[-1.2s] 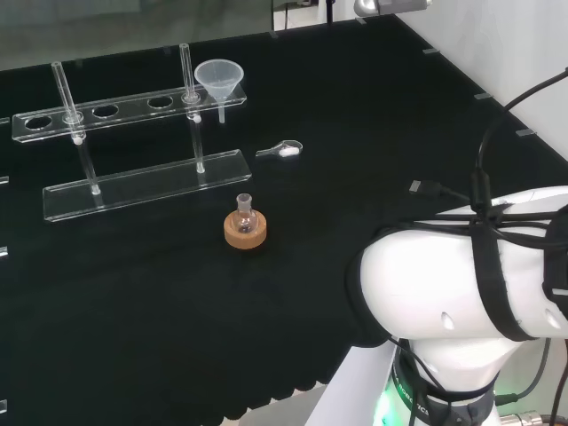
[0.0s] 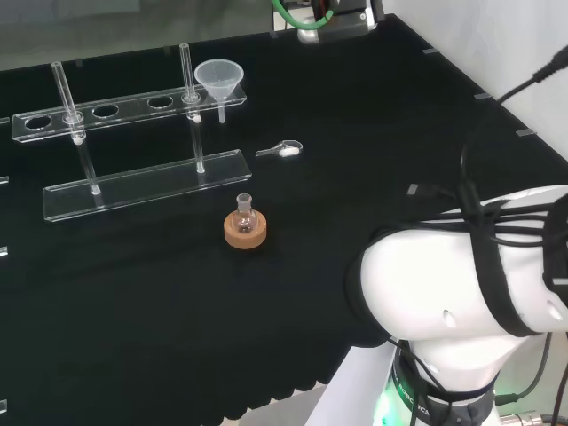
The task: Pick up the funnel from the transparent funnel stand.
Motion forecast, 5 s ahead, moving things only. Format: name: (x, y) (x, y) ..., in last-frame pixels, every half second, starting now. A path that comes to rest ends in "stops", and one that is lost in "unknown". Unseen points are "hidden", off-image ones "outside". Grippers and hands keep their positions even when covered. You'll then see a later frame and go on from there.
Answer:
robot's hand: outside outside outside (230, 2) (216, 23) (201, 52) (197, 58) (209, 56) (193, 62) (210, 54) (217, 53)

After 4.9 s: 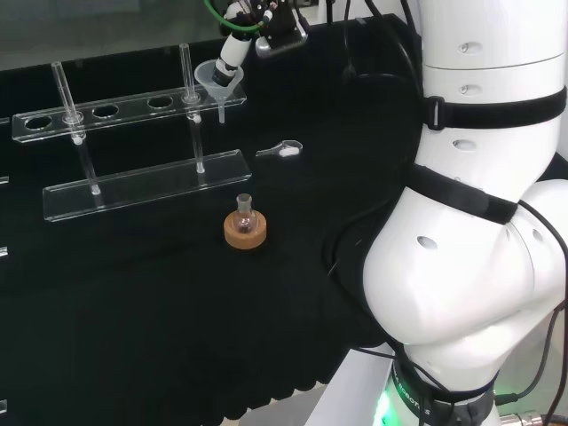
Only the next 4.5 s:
translucent plastic funnel: (219, 83) (219, 83) (219, 83) (219, 83) (219, 83) (219, 83) (220, 86) (221, 61) (221, 36) (222, 21)
robot's hand: (216, 52) (215, 54) (210, 64) (207, 65) (204, 70) (203, 78) (216, 81) (213, 64) (214, 38) unknown

